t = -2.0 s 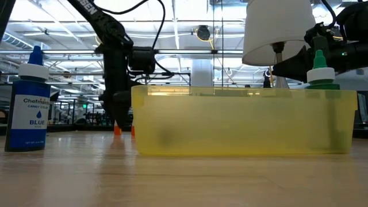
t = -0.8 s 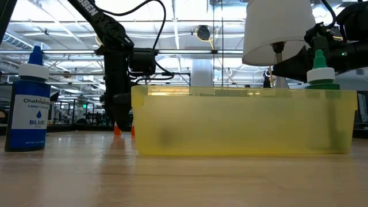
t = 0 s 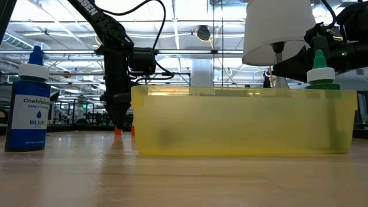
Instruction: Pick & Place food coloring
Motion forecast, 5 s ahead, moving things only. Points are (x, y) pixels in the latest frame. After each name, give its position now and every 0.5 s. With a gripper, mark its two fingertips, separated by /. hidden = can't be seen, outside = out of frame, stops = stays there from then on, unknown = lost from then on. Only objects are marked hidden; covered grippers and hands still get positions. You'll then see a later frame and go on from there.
small orange food coloring container: (118, 128) (129, 103) hidden hidden hidden hidden hidden hidden hidden hidden hidden
robot's left gripper: (119, 130)/(121, 131) (132, 103)/(132, 103) (183, 73)/(184, 72) (207, 103)/(207, 103) (202, 135)/(202, 135) (207, 113)/(207, 112) (175, 103)/(170, 104) (181, 71)/(181, 69) (143, 96)/(147, 96) (138, 117)/(142, 117) (138, 124)/(142, 125)

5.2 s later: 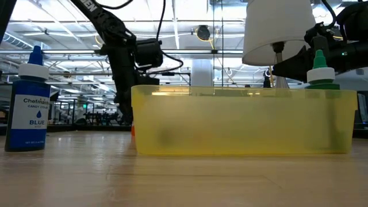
small orange food coloring container: (135, 129) (135, 129) (135, 129) (135, 129) (135, 129) (135, 129) (135, 129) (134, 129) (141, 115) (177, 66) (210, 56)
robot's left gripper: (137, 129)/(142, 130) (135, 131)/(139, 134) (136, 124)/(140, 126) (132, 127)/(137, 129) (135, 127)/(140, 129) (137, 128)/(142, 129) (137, 128)/(142, 129) (137, 128)/(140, 129) (140, 118)/(141, 118) (178, 57)/(179, 55) (223, 57)/(223, 56)

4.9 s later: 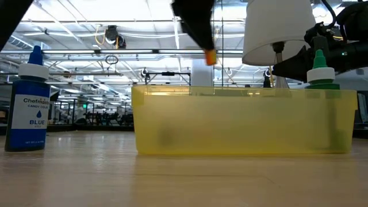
robot's left gripper: (213, 53)/(213, 51) (225, 105)/(226, 104) (225, 130)/(225, 130) (229, 101)/(231, 99) (169, 30)/(164, 20) (83, 56)/(80, 54) (66, 34)/(64, 26) (57, 32)/(52, 16) (63, 28)/(61, 4) (54, 68)/(40, 55) (47, 85)/(26, 78)

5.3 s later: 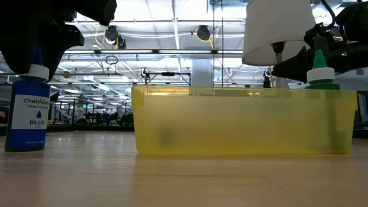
blue food coloring bottle: (29, 103) (30, 103) (30, 103) (30, 103) (30, 103) (68, 59) (115, 3) (184, 10) (188, 35) (183, 88) (181, 103)
robot's left gripper: (44, 85)/(20, 79) (34, 107)/(6, 107) (41, 108)/(11, 106) (46, 108)/(18, 106) (47, 107)/(20, 105) (47, 107)/(32, 106) (125, 6)/outside outside (196, 40)/(189, 37) (187, 92)/(179, 94) (187, 104)/(175, 106)

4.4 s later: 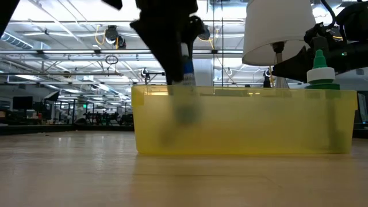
blue food coloring bottle: (183, 84) (181, 103) stops
purple food coloring bottle: hidden hidden hidden hidden hidden hidden hidden hidden (6, 47) (100, 20) (161, 18)
robot's left gripper: (190, 83)/(182, 83) (185, 104)/(176, 105) (190, 68)/(177, 59) (94, 20)/(84, 7) outside outside outside outside outside outside (147, 49)/(143, 46)

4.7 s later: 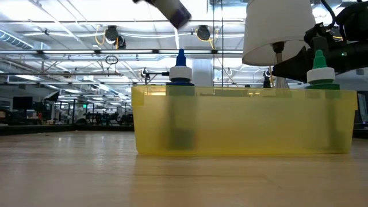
purple food coloring bottle: (163, 1) (160, 29) (156, 56) (153, 84) (158, 94) (162, 102) (164, 106) stops
robot's left gripper: (166, 7)/outside (147, 60)/(143, 57) (149, 82)/(144, 80) (149, 83)/(144, 81) (153, 96)/(148, 93) (155, 106)/(150, 104) (156, 110)/(147, 105) (151, 51)/(139, 31) outside (128, 4)/outside (107, 44)/(102, 26)

